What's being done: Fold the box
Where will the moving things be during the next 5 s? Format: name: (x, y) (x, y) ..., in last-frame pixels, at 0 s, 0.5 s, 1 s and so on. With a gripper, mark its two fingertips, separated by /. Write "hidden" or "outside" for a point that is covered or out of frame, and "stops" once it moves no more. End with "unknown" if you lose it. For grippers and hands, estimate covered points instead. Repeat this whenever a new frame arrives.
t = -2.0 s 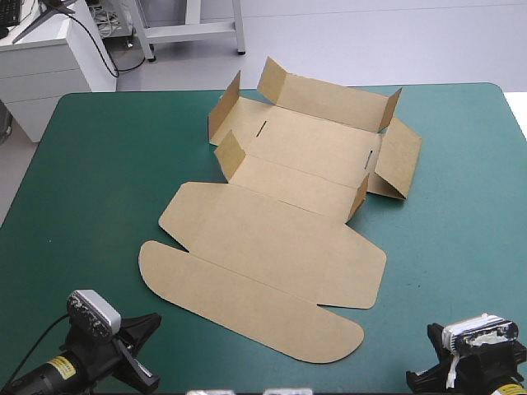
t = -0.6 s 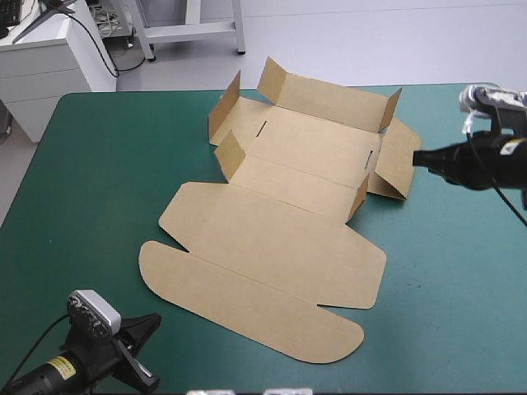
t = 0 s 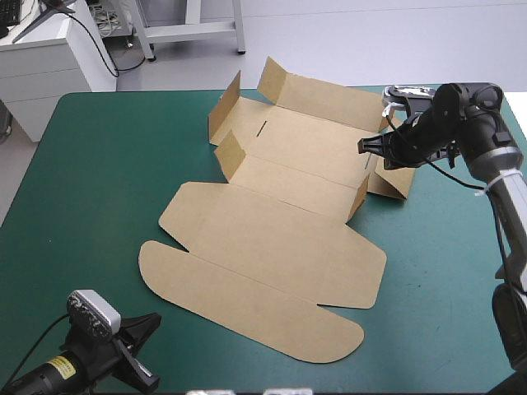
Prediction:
brown cardboard box: (284, 216) (284, 216) (284, 216) (283, 216) (285, 216) (291, 228) (277, 247) (243, 261) (270, 253) (268, 261) (267, 264)
right gripper: (385, 167)/(390, 165) (370, 169)/(395, 173) (348, 189)/(373, 196) (353, 200)/(359, 199) (356, 200)/(360, 199) (351, 190)/(355, 189) (318, 190)/(321, 187) (273, 190)/(274, 187) (267, 184)/(267, 181) (265, 189)/(265, 185) (265, 190)/(265, 184)

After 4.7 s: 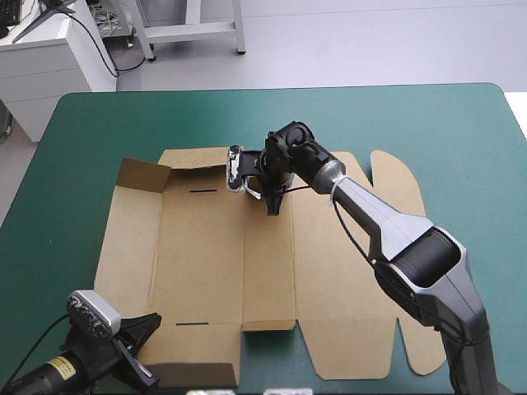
left gripper: (137, 337)/(140, 341) (137, 337)/(140, 341) (137, 337)/(140, 341) (137, 337)/(140, 341) (137, 337)/(140, 341) (148, 308)/(151, 312) (138, 247)/(141, 251) (111, 178)/(113, 182) (40, 211)/(43, 214) (59, 208)/(48, 214) (79, 205)/(53, 215)
right gripper: (264, 190)/(264, 187) (265, 189)/(266, 182) (266, 188)/(267, 177) (279, 171)/(282, 157) (397, 157)/(406, 148) (457, 228)/(464, 221) (455, 271)/(458, 263) (448, 280)/(450, 272) (448, 274)/(450, 267) stops

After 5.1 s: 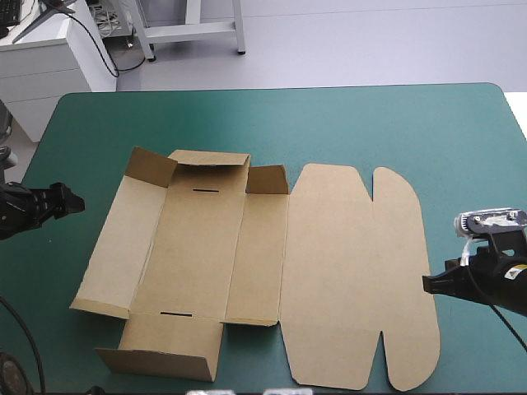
brown cardboard box: (263, 267) (263, 267) (264, 267) (266, 267) (274, 266) (299, 265) (324, 264) (346, 264) (358, 266) (360, 268) (362, 270)
left gripper: (82, 205)/(54, 215) (106, 233)/(74, 241) (130, 257)/(95, 263) (146, 263)/(116, 265) (144, 260)/(140, 260) (199, 221)/(196, 223) (253, 182)/(253, 185) (295, 171)/(295, 175) (314, 176)/(314, 179) (316, 177)/(316, 181) (318, 179)/(317, 183)
right gripper: (446, 270)/(449, 263) (445, 270)/(447, 263) (444, 271)/(446, 263) (443, 272)/(445, 264) (443, 272)/(445, 265) (442, 276)/(444, 268) (442, 279)/(443, 271) (441, 280)/(443, 272) (438, 278)/(440, 270) (432, 276)/(434, 267) (425, 272)/(428, 262)

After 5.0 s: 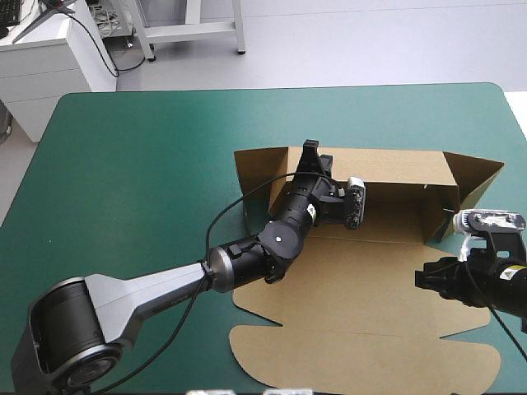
left gripper: (318, 179)/(317, 183) (320, 180)/(320, 184) (323, 180)/(322, 185) (324, 181)/(324, 185) (324, 181)/(324, 185) (325, 179)/(324, 185) (325, 172)/(323, 187) (324, 158)/(319, 194) (322, 153)/(317, 195) stops
right gripper: (425, 273)/(427, 264) (440, 234)/(444, 217) (455, 195)/(461, 170) (464, 158)/(472, 129) (469, 141)/(479, 117) (473, 159)/(484, 143) (467, 172)/(475, 163) (467, 171)/(475, 162) (466, 169)/(474, 160) (460, 176)/(466, 165) (453, 187)/(457, 172)

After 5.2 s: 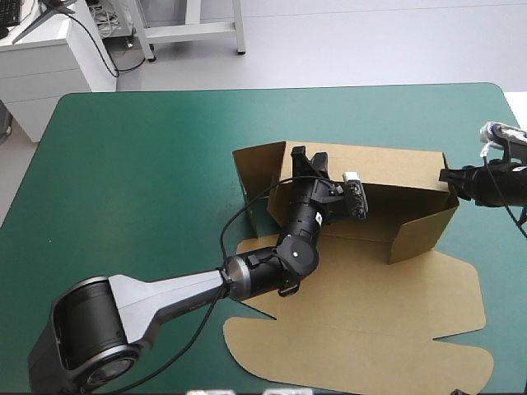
brown cardboard box: (354, 267) (354, 267) (354, 267) (354, 267) (351, 266) (352, 267) (352, 267) (353, 267) (354, 266) (346, 264) (338, 261)
left gripper: (322, 153)/(317, 195) (322, 153)/(317, 195) (324, 154)/(318, 195) (325, 155)/(319, 196) (322, 154)/(317, 195) (321, 154)/(316, 195) (321, 154)/(316, 195) (323, 154)/(318, 196) (317, 150)/(314, 193) (272, 120)/(271, 166) (228, 90)/(229, 138)
right gripper: (450, 193)/(453, 176) (441, 209)/(446, 196) (443, 218)/(448, 204) (438, 228)/(443, 213) (423, 225)/(421, 208) (423, 204)/(422, 186) (425, 198)/(423, 183) (427, 194)/(429, 179) (422, 179)/(423, 174) (413, 167)/(414, 162) (404, 154)/(405, 150)

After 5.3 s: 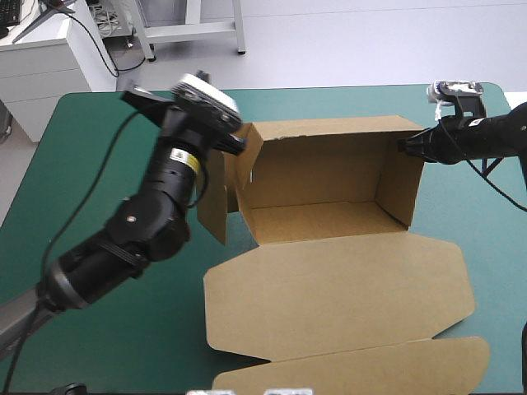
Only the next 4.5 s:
brown cardboard box: (334, 259) (324, 262) (319, 261) (311, 256) (311, 256) (311, 256) (311, 256) (310, 255) (307, 251) (306, 245)
left gripper: (203, 74)/(206, 123) (100, 108)/(102, 139) (66, 139)/(68, 163) (79, 148)/(79, 168) (79, 155)/(79, 172) (79, 163)/(79, 175) stops
right gripper: (399, 147)/(400, 143) (382, 147)/(383, 143) (350, 144)/(352, 141) (350, 147)/(354, 144) (360, 154)/(375, 152) (371, 161)/(396, 161) (359, 178)/(382, 179) (357, 187)/(370, 186) (358, 184)/(363, 182) (359, 175)/(364, 173)

